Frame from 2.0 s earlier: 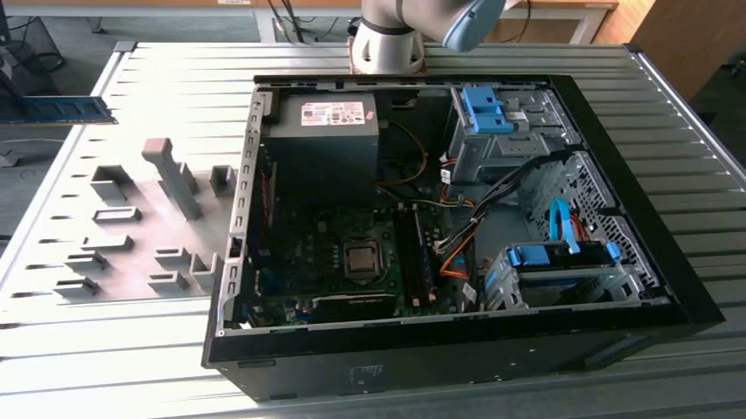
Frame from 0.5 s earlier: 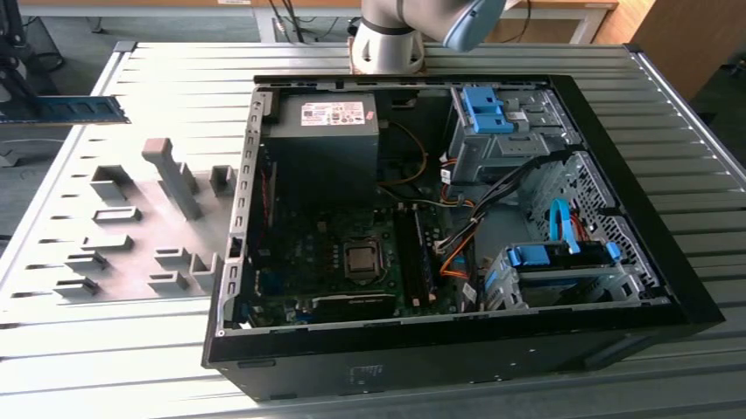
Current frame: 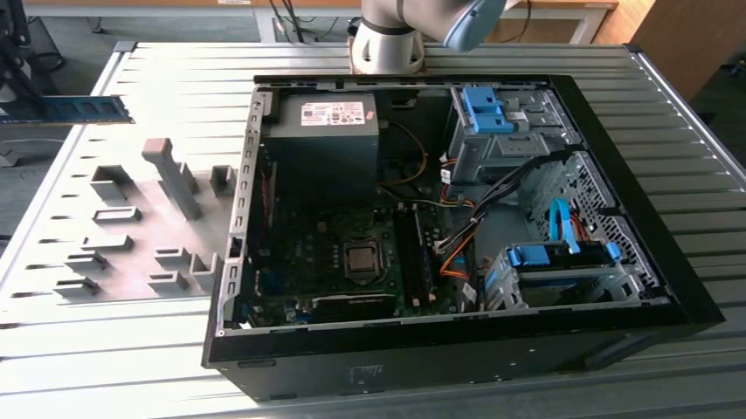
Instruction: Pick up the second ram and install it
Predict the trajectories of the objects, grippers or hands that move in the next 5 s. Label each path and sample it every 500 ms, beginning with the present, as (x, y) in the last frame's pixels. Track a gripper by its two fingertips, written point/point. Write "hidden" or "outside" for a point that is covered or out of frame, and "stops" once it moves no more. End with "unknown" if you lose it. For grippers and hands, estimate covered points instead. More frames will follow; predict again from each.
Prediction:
blue RAM stick: (33, 109) (38, 109) (45, 109) (51, 109) (60, 109) (66, 109) (71, 109) (76, 109) (82, 109) (87, 109) (92, 109)
gripper: (42, 118)/(39, 122) (46, 118)/(44, 122) (51, 118)/(49, 121) (58, 118)/(56, 121) (65, 118)/(63, 121) (71, 118)/(69, 121) (76, 117)/(74, 121) (81, 117)/(79, 121) (86, 117)/(84, 121) (91, 117)/(89, 121) (96, 117)/(95, 121)

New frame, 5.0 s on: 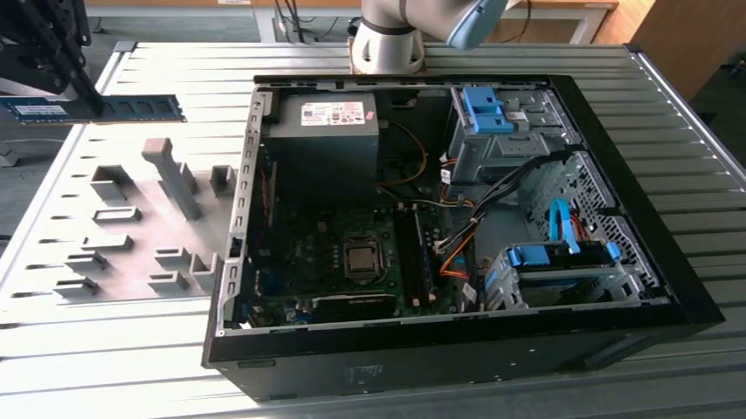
blue RAM stick: (92, 109) (98, 109) (103, 108) (108, 108) (113, 108) (119, 108) (127, 108) (137, 108) (146, 107) (155, 107) (164, 107)
gripper: (96, 117)/(95, 121) (102, 117)/(100, 120) (107, 117)/(105, 120) (112, 117)/(110, 120) (117, 117)/(115, 120) (122, 117)/(120, 120) (127, 116)/(126, 120) (134, 116)/(133, 120) (143, 116)/(142, 120) (154, 116)/(152, 120) (165, 116)/(164, 119)

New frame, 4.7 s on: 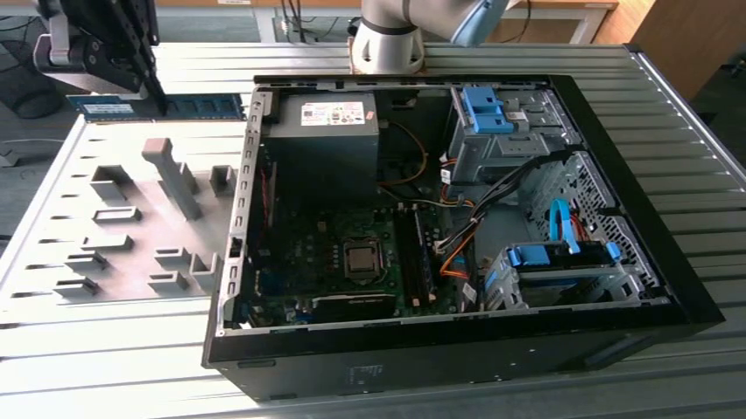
blue RAM stick: (159, 107) (168, 107) (178, 106) (187, 106) (197, 106) (206, 106) (215, 106) (224, 106) (233, 105) (242, 105) (252, 105)
gripper: (158, 116)/(157, 119) (169, 116)/(168, 119) (178, 116)/(177, 119) (188, 115)/(187, 119) (197, 115)/(196, 119) (206, 115)/(205, 118) (214, 115)/(214, 118) (223, 115)/(222, 118) (232, 115)/(231, 118) (240, 114)/(240, 118) (249, 114)/(248, 118)

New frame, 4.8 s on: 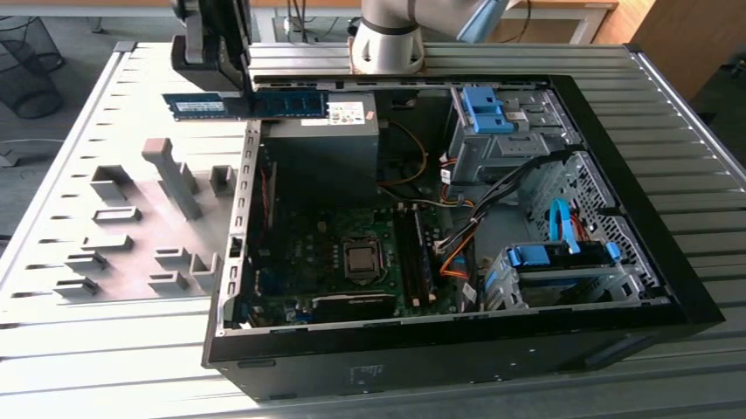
blue RAM stick: (247, 105) (259, 105) (271, 105) (282, 105) (290, 105) (299, 105) (309, 105) (321, 104) (333, 104) (345, 104) (357, 103)
gripper: (245, 114)/(245, 118) (257, 114)/(257, 118) (268, 114)/(268, 117) (278, 114)/(277, 117) (287, 114)/(287, 117) (296, 113)/(296, 117) (305, 113)/(305, 116) (315, 113)/(315, 116) (327, 113)/(327, 116) (339, 112)/(339, 116) (352, 112)/(352, 115)

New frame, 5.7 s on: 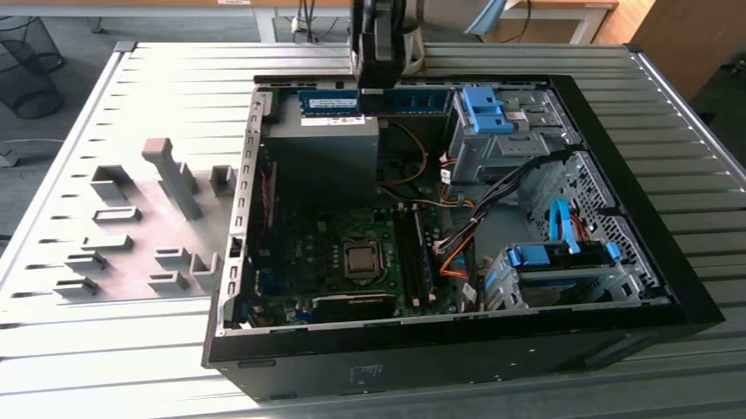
blue RAM stick: (375, 102) (384, 102) (386, 102) (387, 102) (387, 102) (388, 104) (388, 107) (388, 109) (388, 112) stops
gripper: (370, 112)/(371, 115) (376, 112)/(376, 115) (378, 112)/(378, 115) (378, 112)/(379, 115) (378, 112)/(379, 116) (379, 113)/(379, 116) (380, 115)/(379, 118) (380, 118)/(379, 121) stops

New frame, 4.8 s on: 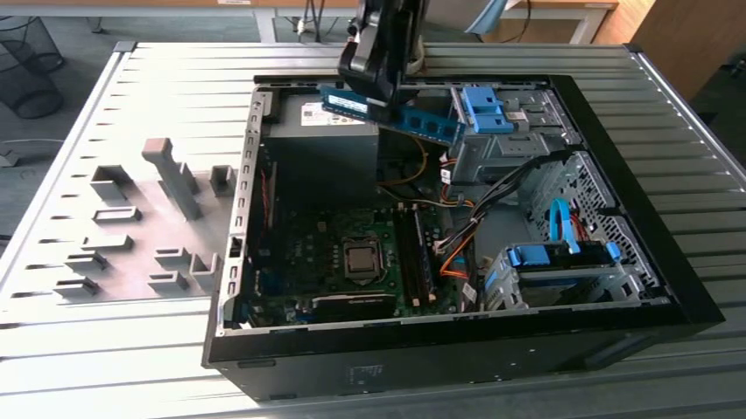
blue RAM stick: (388, 115) (389, 118) (389, 121) (389, 123) (389, 125) (389, 126) (389, 126) (390, 128) (391, 130) stops

